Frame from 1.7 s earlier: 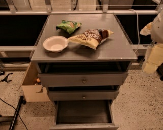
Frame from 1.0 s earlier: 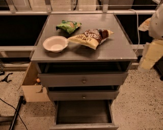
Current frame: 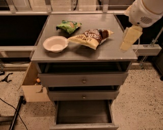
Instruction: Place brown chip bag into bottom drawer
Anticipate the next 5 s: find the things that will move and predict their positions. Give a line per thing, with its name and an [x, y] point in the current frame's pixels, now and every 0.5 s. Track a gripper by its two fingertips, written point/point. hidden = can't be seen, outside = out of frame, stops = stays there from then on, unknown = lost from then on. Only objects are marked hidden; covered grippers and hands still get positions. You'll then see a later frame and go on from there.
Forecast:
brown chip bag: [91, 38] [91, 38] [91, 38] [91, 38] [91, 38] [91, 38] [91, 38] [91, 38] [91, 36] [91, 34] [90, 34]
robot gripper: [123, 51]/[125, 13] [113, 47]/[119, 11] [106, 47]/[115, 13] [98, 48]/[108, 15] [92, 50]/[102, 17] [89, 51]/[100, 20] [88, 51]/[99, 21] [87, 51]/[99, 23] [89, 48]/[97, 25] [90, 45]/[95, 29] [90, 39]/[92, 34]

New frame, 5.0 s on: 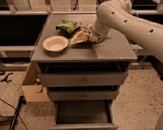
brown chip bag: [90, 34] [90, 34] [92, 32] [93, 29] [94, 29] [94, 29] [94, 29] [94, 31] [91, 39] stops
robot gripper: [90, 39]/[92, 34] [90, 38]/[92, 34] [93, 33]/[94, 30] [97, 29]/[98, 26] [101, 27]/[102, 24] [101, 27]/[102, 24] [101, 27]/[102, 24] [101, 30]/[103, 21] [100, 38]/[107, 12] [102, 40]/[108, 12] [103, 42]/[109, 12]

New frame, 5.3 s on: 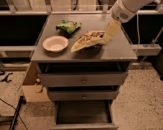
robot gripper: [104, 43]/[110, 11] [102, 48]/[108, 15] [101, 54]/[108, 20] [99, 58]/[108, 23] [97, 56]/[107, 21] [97, 58]/[106, 23] [96, 57]/[105, 23] [94, 53]/[102, 25] [94, 46]/[98, 31] [94, 41]/[95, 35] [94, 39]/[95, 34]

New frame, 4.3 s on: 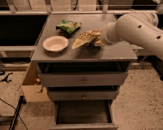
brown chip bag: [90, 39] [90, 38] [90, 37] [92, 35] [97, 31] [102, 28] [103, 27] [106, 26] [116, 31] [120, 40] [119, 46]
robot gripper: [94, 41]/[95, 36] [94, 40]/[95, 35] [94, 38]/[95, 34] [96, 35]/[97, 31] [102, 30]/[102, 26] [107, 25]/[107, 20] [110, 23]/[109, 19] [117, 21]/[116, 17] [130, 20]/[130, 14] [134, 24]/[133, 18] [133, 28]/[131, 23]

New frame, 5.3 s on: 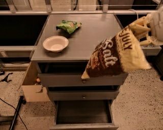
brown chip bag: [116, 55] [117, 69] [116, 78] [111, 88] [108, 95] [107, 101] [106, 108] [106, 110] [106, 114] [105, 114] [104, 113]
robot gripper: [130, 37]/[128, 32] [127, 53]/[126, 48] [124, 64]/[123, 60] [119, 74]/[118, 71] [115, 82]/[114, 78] [113, 89]/[112, 86] [112, 97]/[111, 95] [111, 101]/[111, 99] [111, 106]/[110, 104] [110, 106]/[110, 104] [108, 106]/[108, 104]

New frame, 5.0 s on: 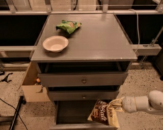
brown chip bag: [104, 113] [101, 113] [98, 115] [95, 115] [94, 114] [93, 113] [93, 112] [92, 112] [91, 112] [88, 111] [85, 111]
robot gripper: [108, 106]/[108, 104] [105, 107]/[105, 104] [102, 109]/[102, 107] [100, 109]/[100, 107] [98, 108]/[98, 106] [97, 108]/[98, 106] [97, 107]/[97, 105] [96, 107]/[96, 105] [95, 107]/[95, 105] [93, 107]/[93, 105] [90, 106]/[91, 105]

